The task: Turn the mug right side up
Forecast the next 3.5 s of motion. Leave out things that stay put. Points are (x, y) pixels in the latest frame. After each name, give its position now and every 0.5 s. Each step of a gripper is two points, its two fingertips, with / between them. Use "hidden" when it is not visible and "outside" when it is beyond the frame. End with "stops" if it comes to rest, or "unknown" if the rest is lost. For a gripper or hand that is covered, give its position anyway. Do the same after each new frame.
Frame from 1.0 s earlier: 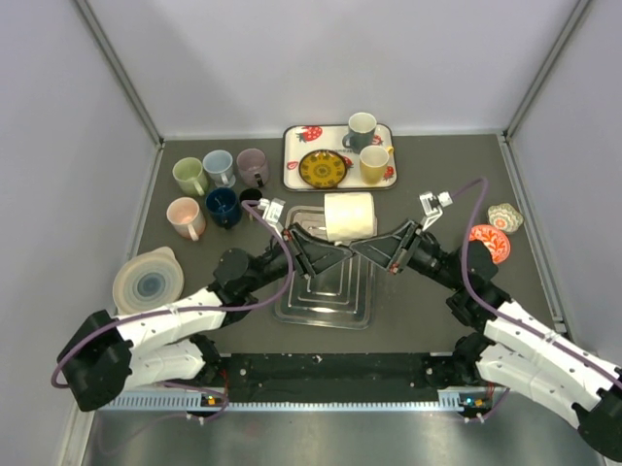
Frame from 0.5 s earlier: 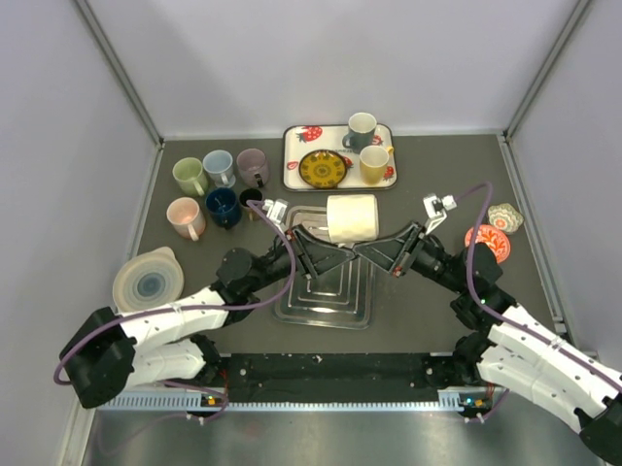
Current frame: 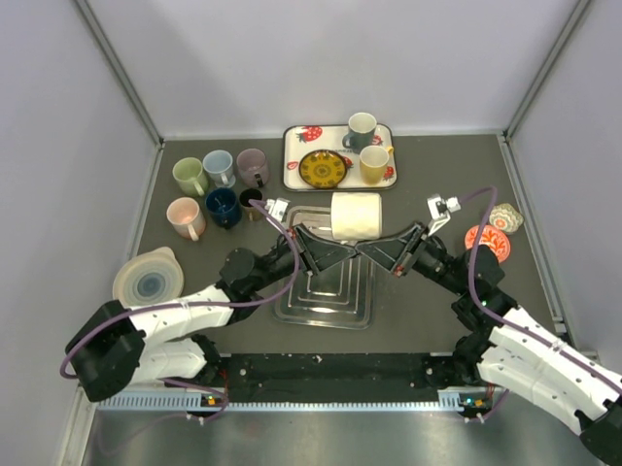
cream mug: (356, 217) (358, 222) (338, 221) (276, 218) (248, 241) stops
robot's left gripper: (355, 247)/(355, 247) (355, 251)/(355, 252) (333, 248)/(335, 250) (255, 245)/(260, 246) (238, 262)/(242, 263) (242, 269)/(246, 269) (239, 265)/(246, 265) (225, 256)/(252, 254)
robot's right gripper: (357, 244)/(357, 244) (357, 250)/(359, 248) (357, 257)/(363, 252) (367, 263)/(376, 258) (368, 266)/(378, 261) stops

